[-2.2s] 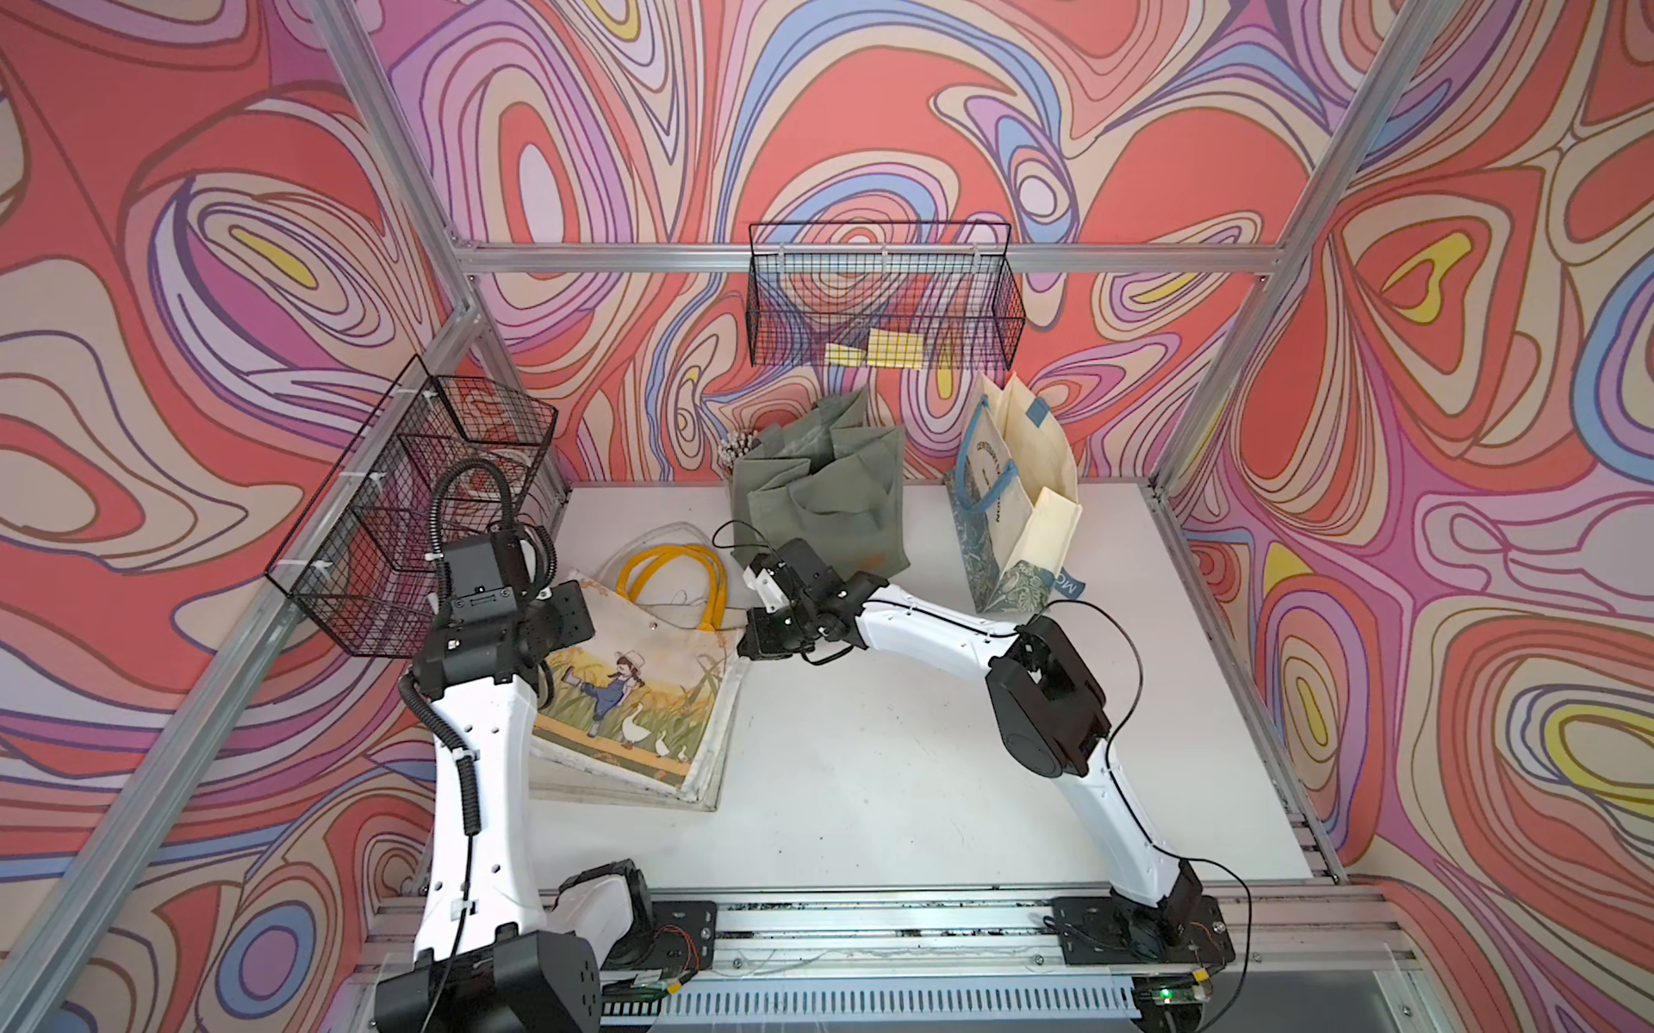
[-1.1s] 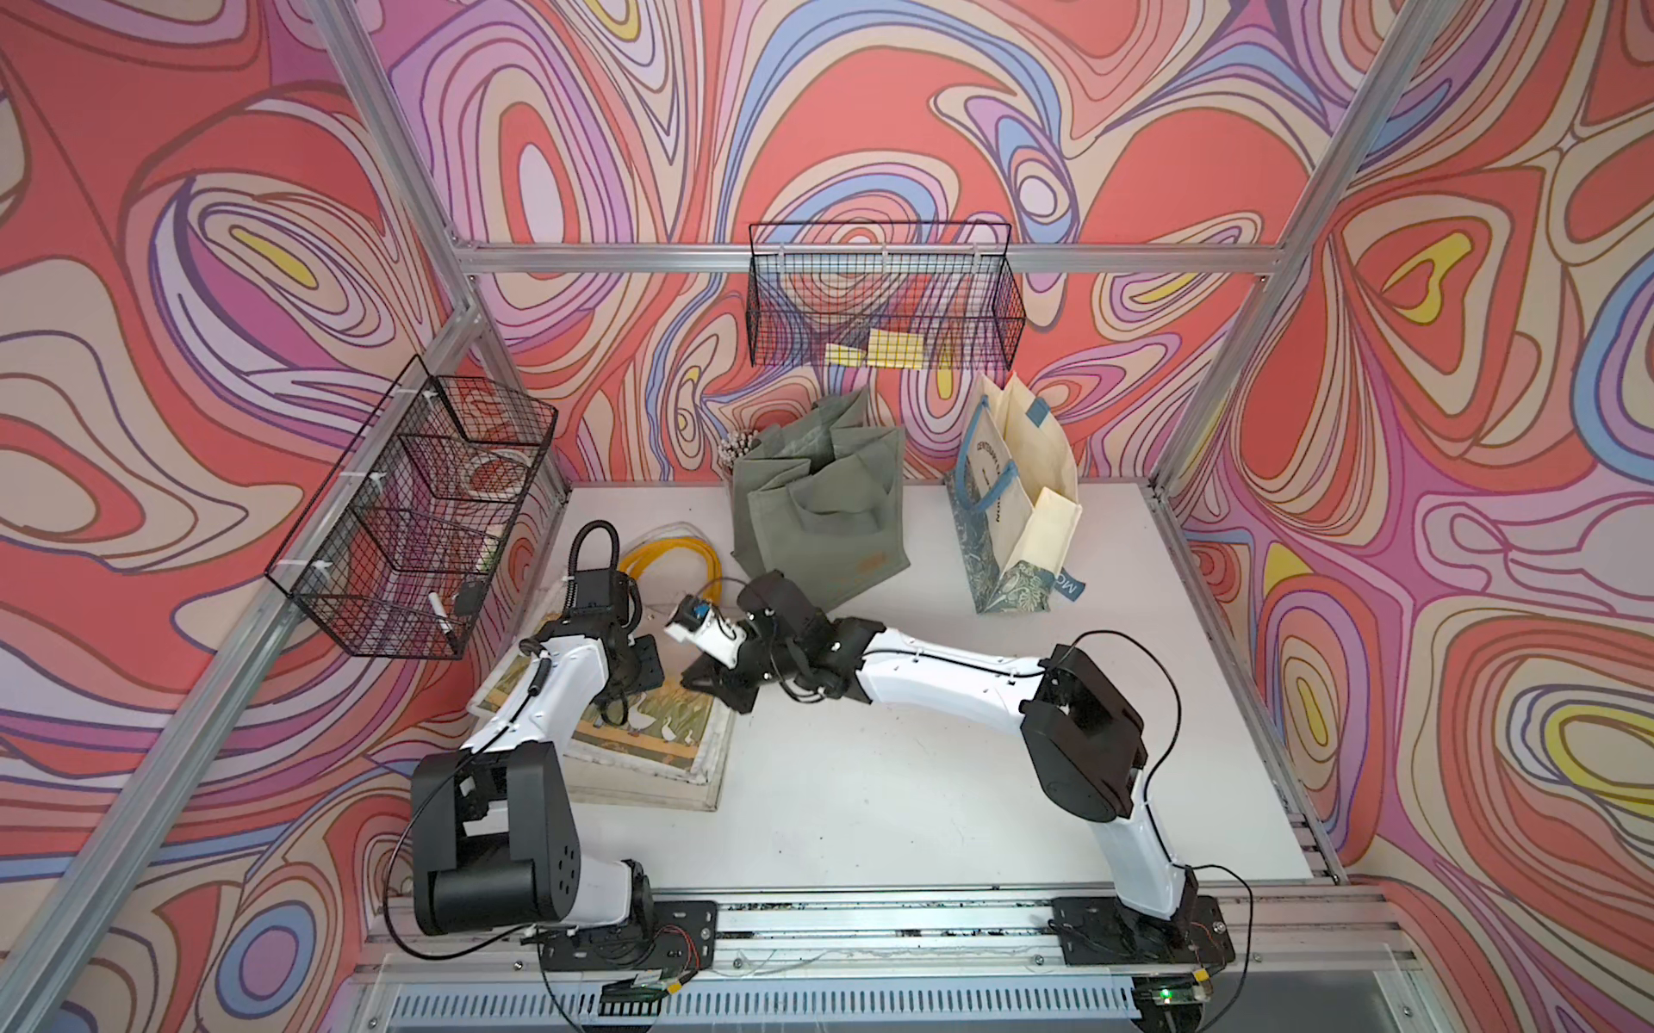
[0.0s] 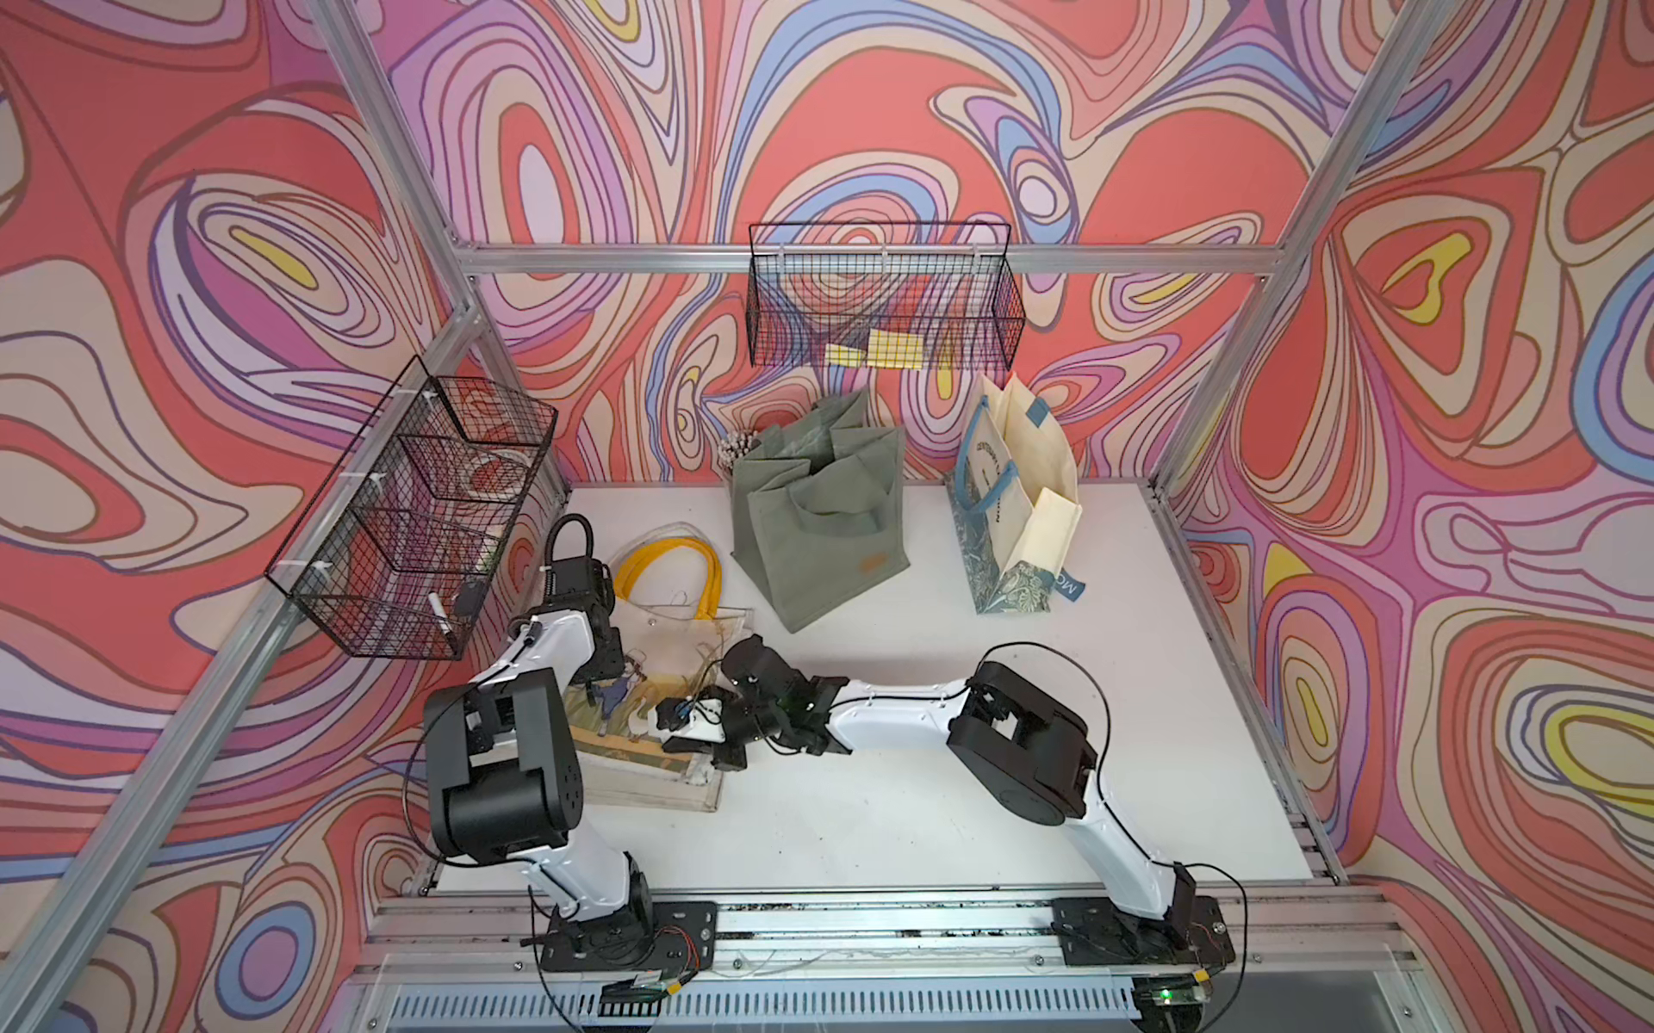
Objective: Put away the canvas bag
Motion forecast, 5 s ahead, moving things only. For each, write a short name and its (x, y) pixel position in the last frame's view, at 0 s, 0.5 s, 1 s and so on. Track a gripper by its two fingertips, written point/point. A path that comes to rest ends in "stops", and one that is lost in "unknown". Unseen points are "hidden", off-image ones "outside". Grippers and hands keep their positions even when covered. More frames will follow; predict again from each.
grey-green canvas tote bag: (819, 516) (819, 516) (819, 516) (819, 515) (819, 512) (819, 516) (826, 522) (857, 547) (889, 573) stops
printed tote bag with yellow handles: (641, 684) (641, 684) (641, 684) (635, 686) (623, 690) (623, 690) (621, 688) (613, 680) (605, 671) stops
robot's left gripper: (562, 674)/(598, 668) (549, 673)/(587, 666) (540, 663)/(577, 656) (544, 663)/(583, 652) (633, 608)/(678, 607) (711, 543)/(751, 552) (772, 512)/(791, 519) (848, 528)/(850, 529) (868, 589)/(870, 590) (836, 581)/(880, 615) (780, 566)/(831, 605)
robot's right gripper: (665, 751)/(665, 748) (668, 763)/(668, 762) (668, 764)/(668, 763) (674, 730)/(675, 720) (750, 622)/(764, 600) (863, 613)/(882, 595) (879, 623)/(896, 608) (910, 613)/(925, 602) (939, 628)/(951, 622) (937, 633)/(954, 627) (913, 645)/(943, 633)

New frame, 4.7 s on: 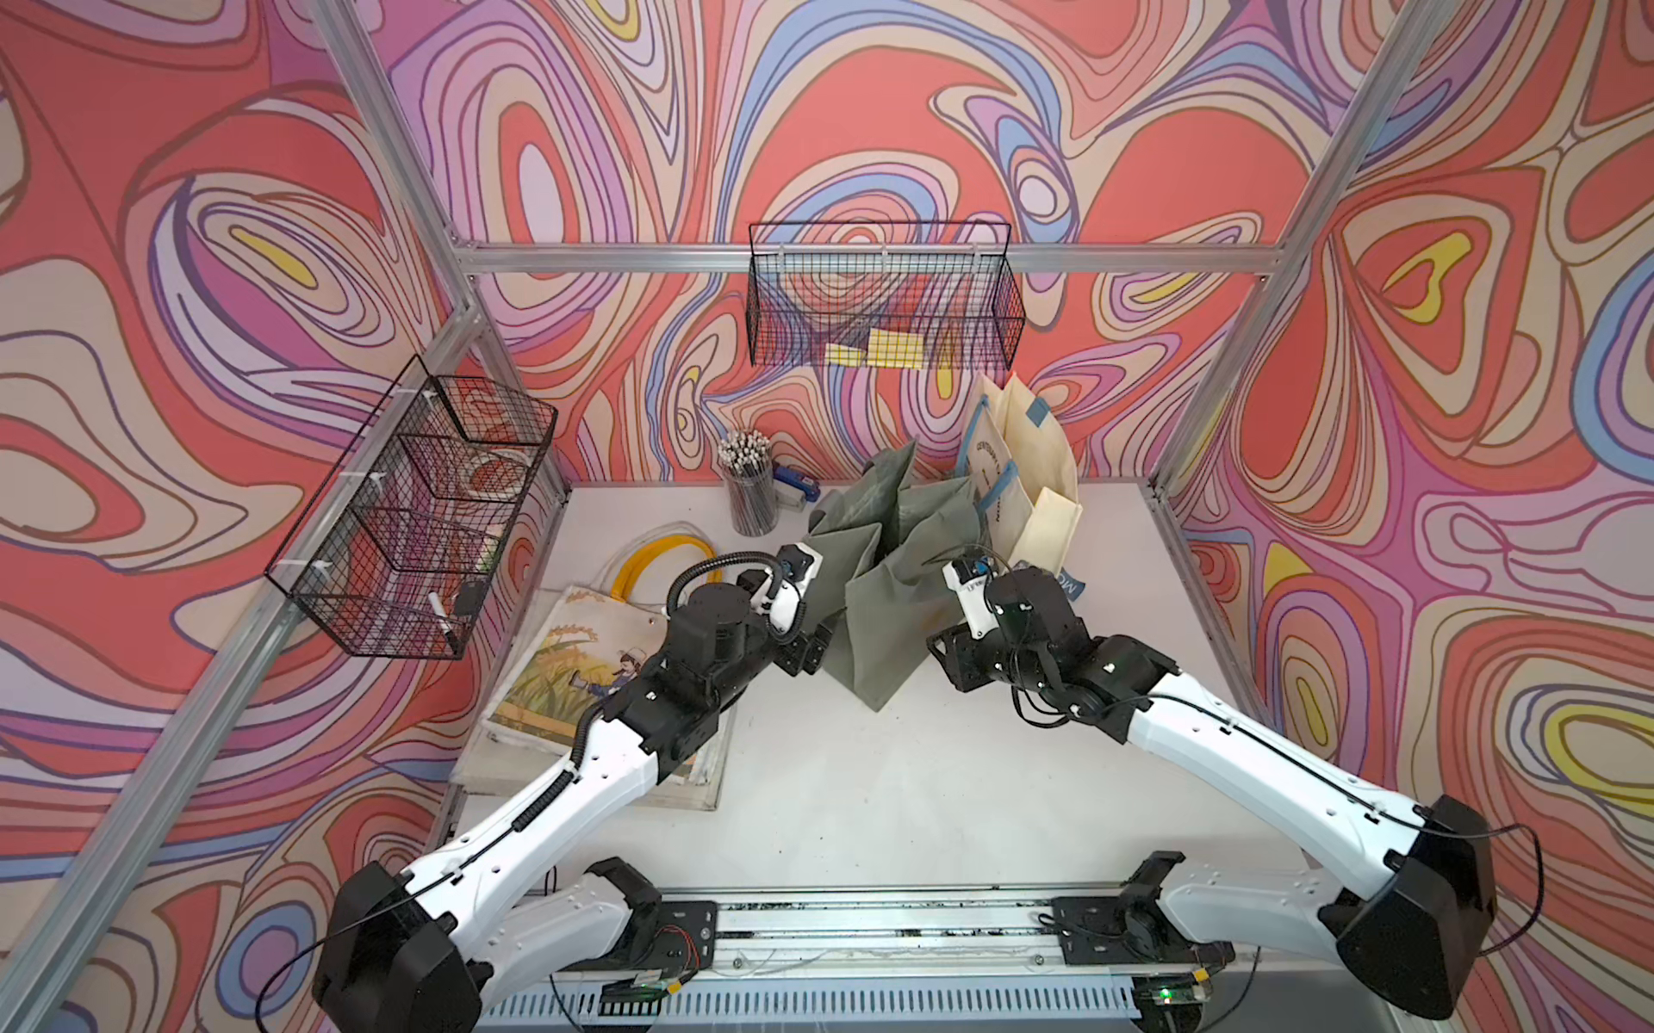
grey-green canvas tote bag: (889, 576) (884, 576) (891, 580) (902, 583) (910, 584) (917, 589) (911, 591) (854, 566) (824, 546) stops
robot's left gripper: (794, 574)/(845, 611) (800, 570)/(843, 609) (826, 568)/(858, 614) (831, 582)/(863, 633) (853, 581)/(895, 625) (872, 587)/(875, 589) (880, 605)/(883, 607) (828, 570)/(832, 570) (810, 546)/(814, 546) (813, 547)/(817, 546) (821, 534)/(826, 533)
robot's right gripper: (929, 642)/(952, 634) (910, 649)/(939, 636) (902, 652)/(931, 639) (884, 629)/(913, 617) (915, 636)/(947, 625) (956, 641)/(987, 634) (937, 645)/(984, 630) (922, 657)/(967, 628) (862, 651)/(910, 616) (837, 634)/(879, 604) (806, 636)/(860, 598)

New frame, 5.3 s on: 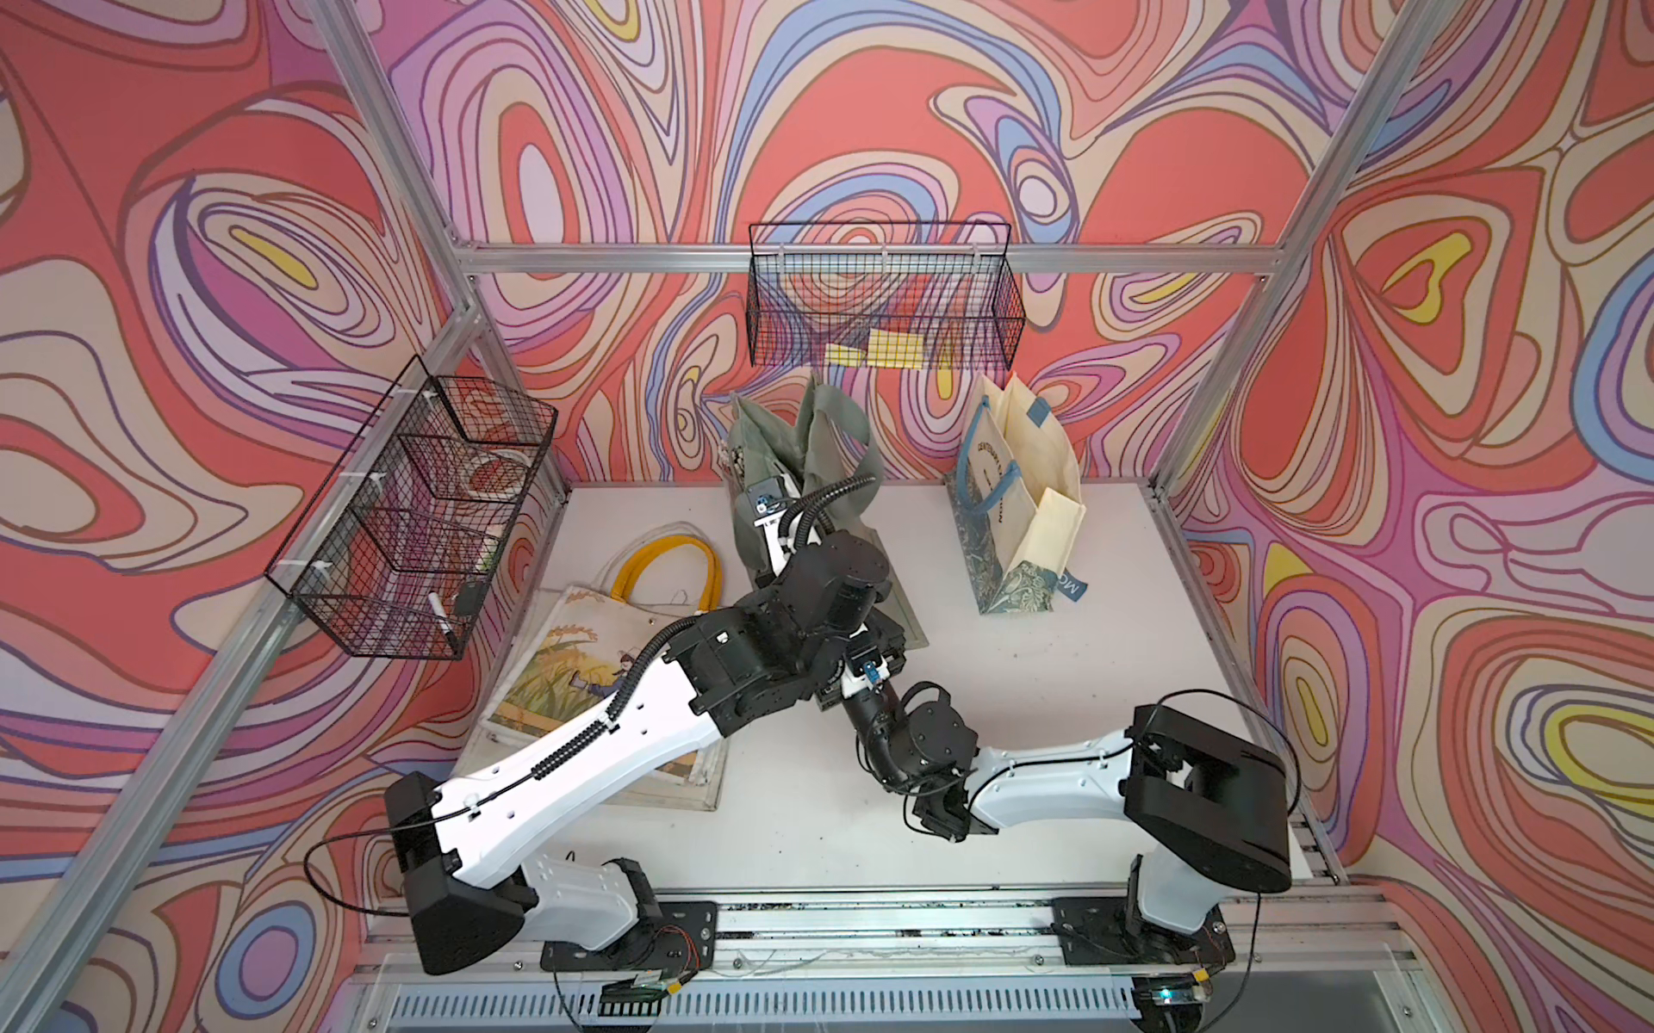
grey-green canvas tote bag: (824, 537) (819, 542) (804, 550) (794, 563) (803, 574) (811, 579) (809, 582) (808, 584) stops
robot's left gripper: (820, 530)/(825, 528) (817, 534)/(821, 533) (810, 533)/(814, 531) (805, 542)/(810, 540) (803, 576)/(831, 562) (806, 609)/(839, 589) (798, 613)/(842, 584) (805, 615)/(837, 590) (811, 609)/(814, 607) stops
robot's right gripper: (791, 623)/(855, 594) (821, 616)/(863, 598) (833, 616)/(858, 603) (845, 624)/(850, 620) (860, 632)/(864, 628) (864, 636)/(869, 632) (861, 636)/(865, 632) (851, 642)/(855, 639) (848, 647)/(854, 641) (886, 661)/(923, 626) (881, 731)/(926, 668)

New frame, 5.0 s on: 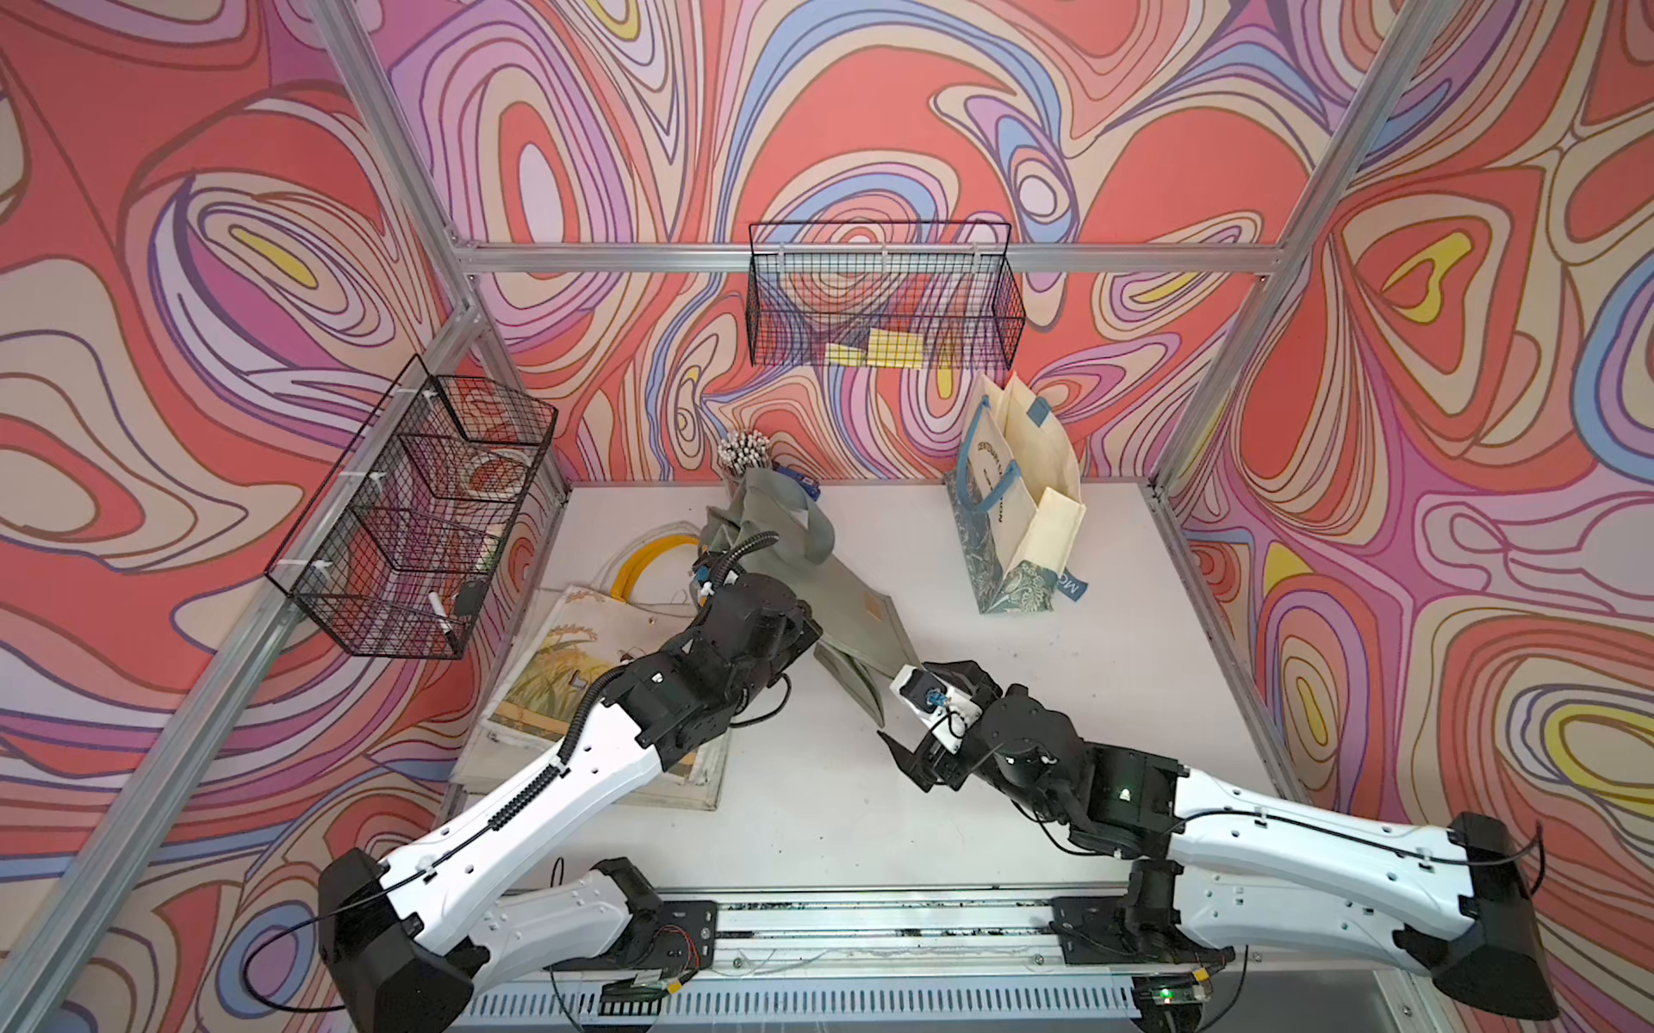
grey-green canvas tote bag: (809, 597) (810, 592) (807, 590) (825, 612) (839, 638) (851, 659) (851, 663) (852, 667) (853, 669) (853, 671) (853, 690)
robot's left gripper: (804, 607)/(807, 605) (814, 602)/(817, 600) (817, 595)/(820, 593) (802, 564)/(852, 564) (839, 563)/(867, 631) (892, 605)/(889, 678) (900, 612)/(896, 673) (894, 618)/(893, 678) (893, 611)/(893, 676) (887, 632)/(886, 671) (881, 648)/(881, 652)
robot's right gripper: (881, 732)/(926, 668) (855, 713)/(898, 656) (889, 685)/(892, 681) (920, 661)/(924, 656) (949, 666)/(952, 661) (955, 670)/(957, 665) (958, 675)/(960, 670) (957, 682)/(959, 677) (952, 683)/(954, 678) (954, 682)/(956, 677) (952, 690)/(973, 644)

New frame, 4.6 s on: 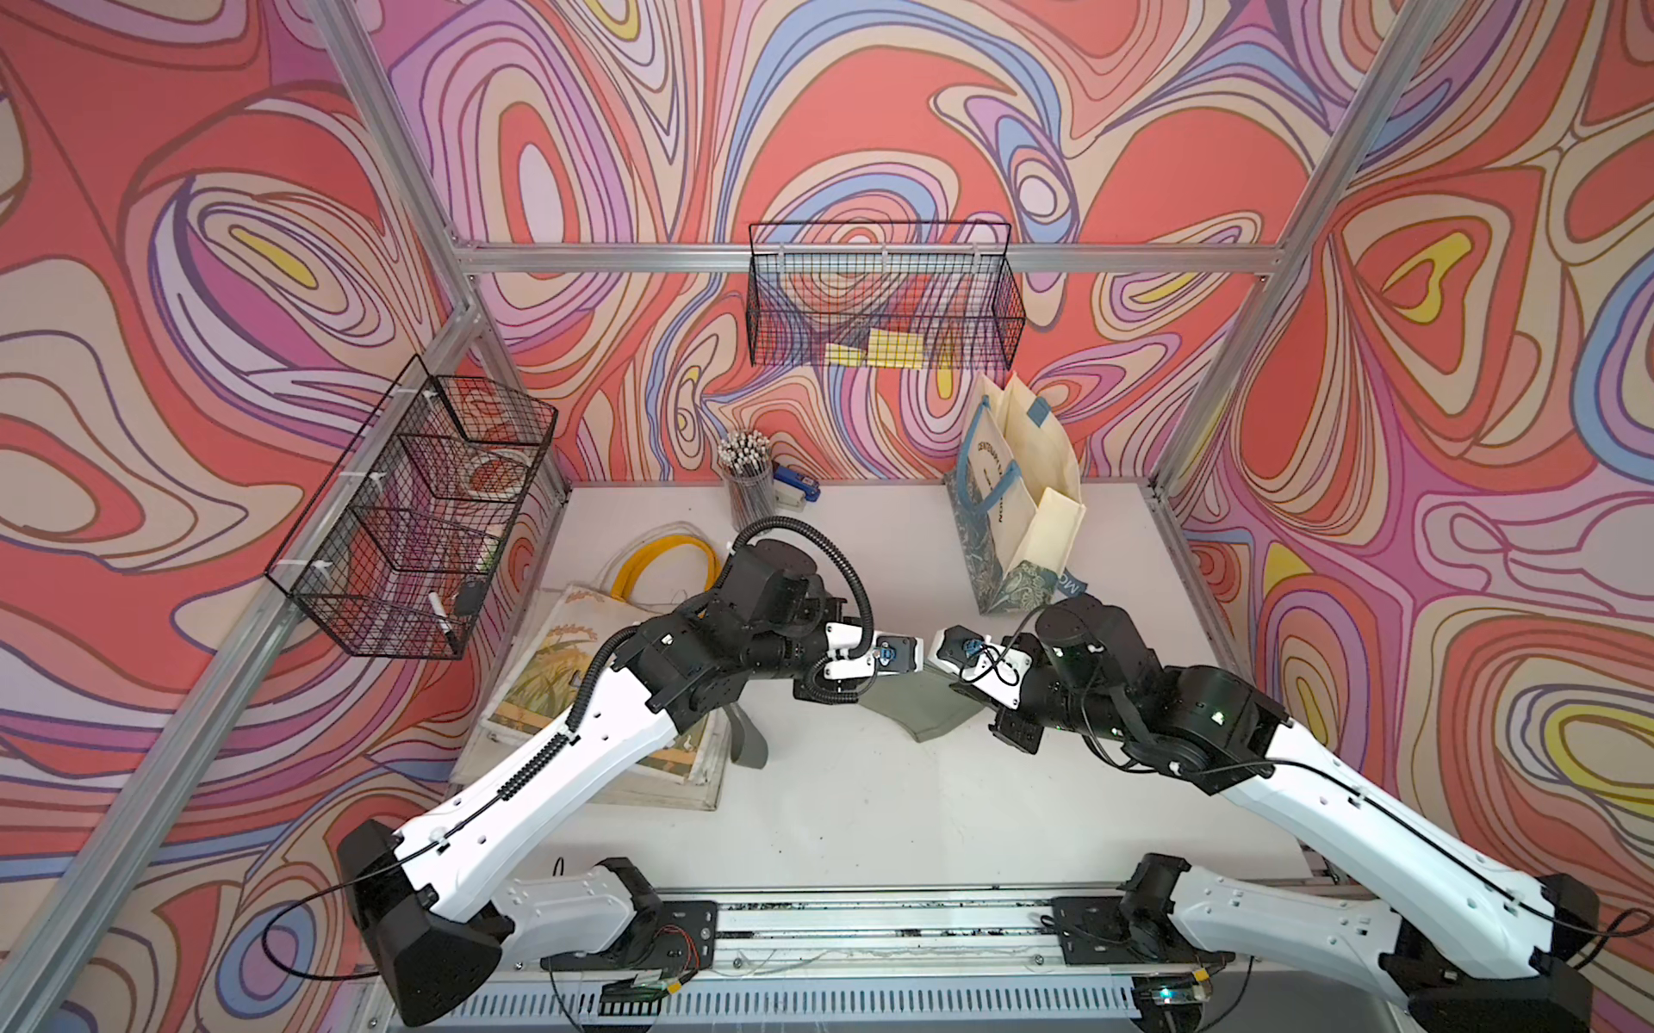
grey-green canvas tote bag: (853, 671) (853, 695) (861, 690) (862, 680) (861, 672) (858, 682) (858, 681) (864, 663) (874, 630) (895, 589) (897, 593)
robot's left gripper: (887, 642)/(886, 661) (879, 643)/(879, 648) (888, 643)/(887, 648) (883, 626)/(883, 631) (916, 598)/(915, 654) (938, 609)/(937, 656) (936, 628)/(936, 635) (932, 606)/(932, 614) (929, 567)/(930, 574) (873, 473)/(908, 507) (845, 524)/(894, 551)
robot's right gripper: (954, 684)/(956, 678) (958, 690)/(987, 634) (961, 702)/(1005, 633) (967, 684)/(983, 660) (963, 668)/(965, 665) (963, 659)/(964, 655) (962, 681)/(979, 651) (966, 688)/(985, 661) (979, 665)/(982, 663) (991, 623)/(994, 620) (996, 619)/(999, 616)

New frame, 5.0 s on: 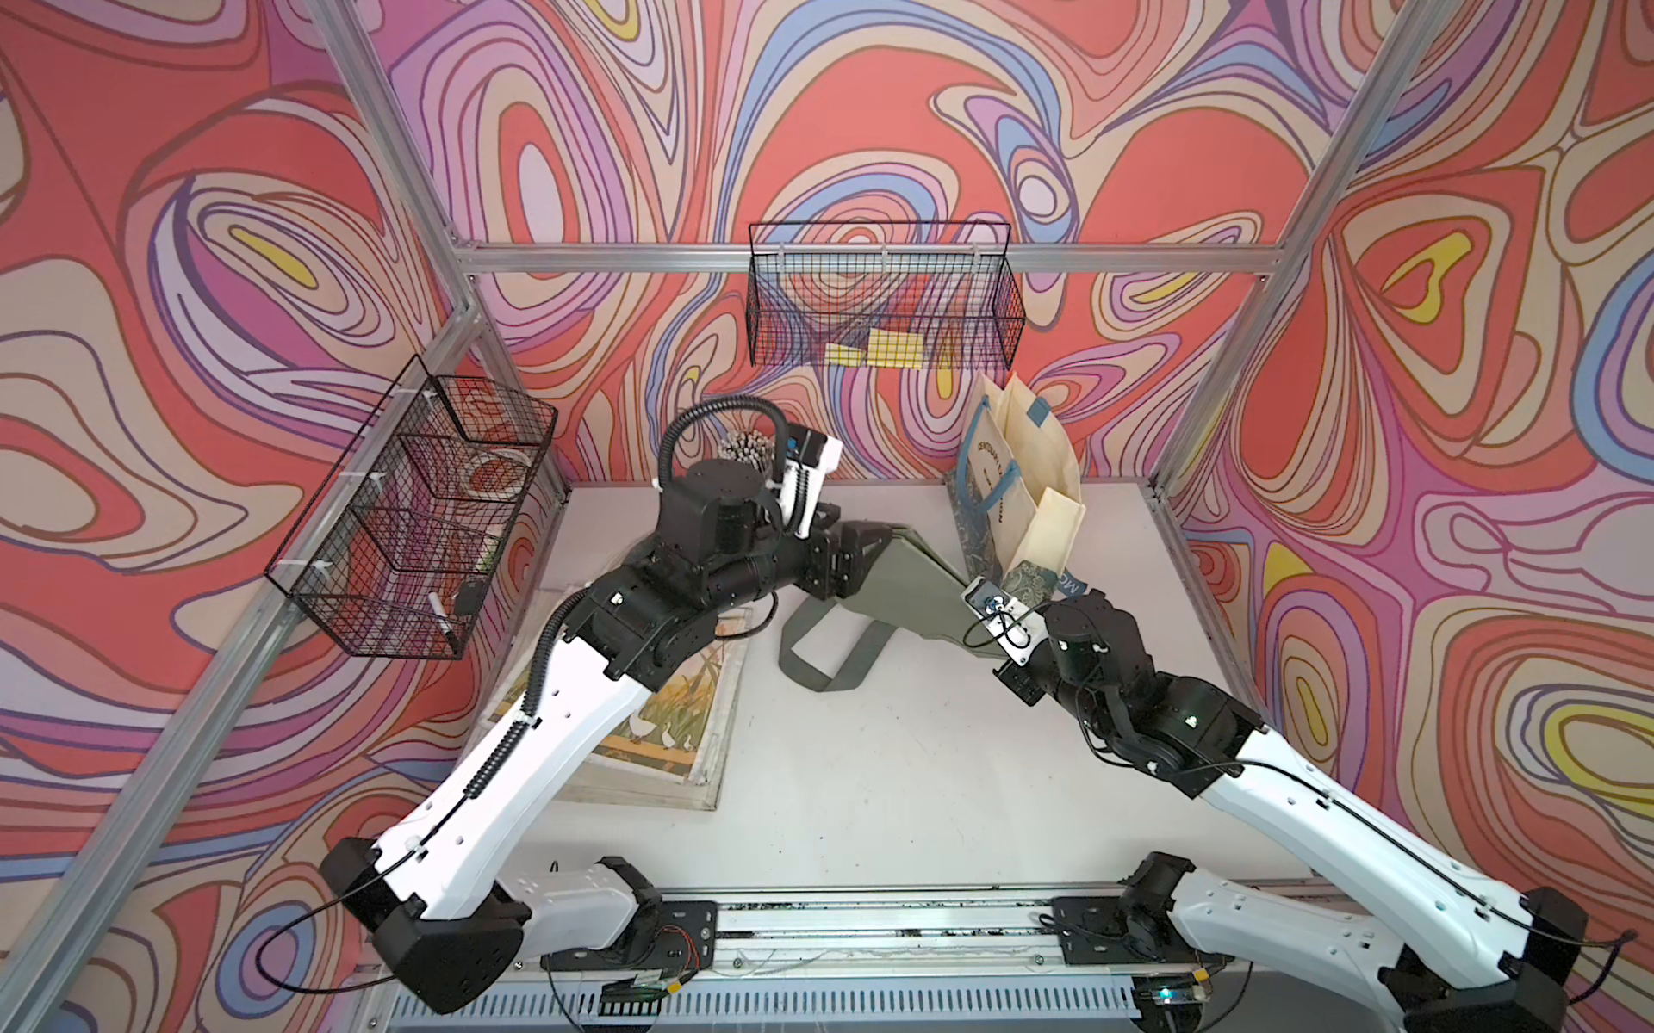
grey-green canvas tote bag: (897, 591) (897, 620) (886, 643) (882, 643) (879, 637) (877, 631) (881, 639) (885, 646) (885, 666) (885, 685) (894, 671)
robot's left gripper: (841, 513)/(890, 536) (883, 526)/(906, 603) (917, 549)/(918, 602) (906, 559)/(906, 614) (896, 590)/(896, 597) (870, 565)/(871, 572) (877, 559)/(883, 613) (910, 560)/(911, 620) (913, 599)/(913, 602) (895, 598)/(895, 603) (881, 580)/(882, 585)
robot's right gripper: (997, 618)/(1000, 616) (990, 623)/(993, 620) (985, 637)/(986, 634) (982, 639)/(984, 635) (977, 639)/(980, 633) (970, 655)/(979, 638) (971, 634)/(973, 629) (971, 631)/(973, 627) (967, 627)/(970, 622) (964, 659)/(985, 620) (953, 667)/(975, 627)

